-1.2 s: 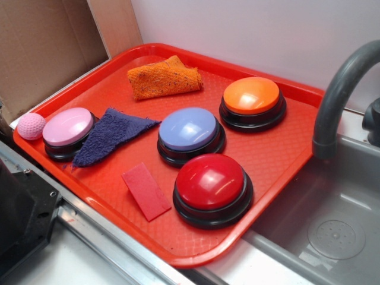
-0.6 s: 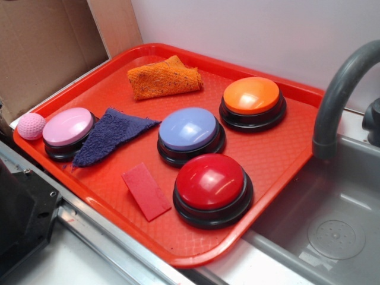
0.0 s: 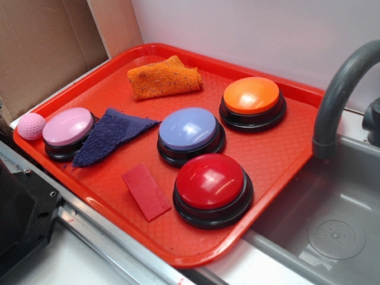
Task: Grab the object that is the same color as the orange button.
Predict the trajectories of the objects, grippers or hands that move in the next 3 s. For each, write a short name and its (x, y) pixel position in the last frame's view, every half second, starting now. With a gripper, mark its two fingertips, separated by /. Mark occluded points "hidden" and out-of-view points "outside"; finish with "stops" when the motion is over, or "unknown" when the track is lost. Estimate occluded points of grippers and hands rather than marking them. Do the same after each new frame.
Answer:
orange folded cloth: (164, 79) (164, 79) (164, 79) (164, 79) (164, 79) (166, 77) (159, 71)
robot's right gripper: outside (151, 1)/(147, 20) (145, 7)/(143, 24) (153, 28)/(152, 46) (161, 70)/(160, 86) (165, 81)/(165, 93) (153, 74)/(156, 80)

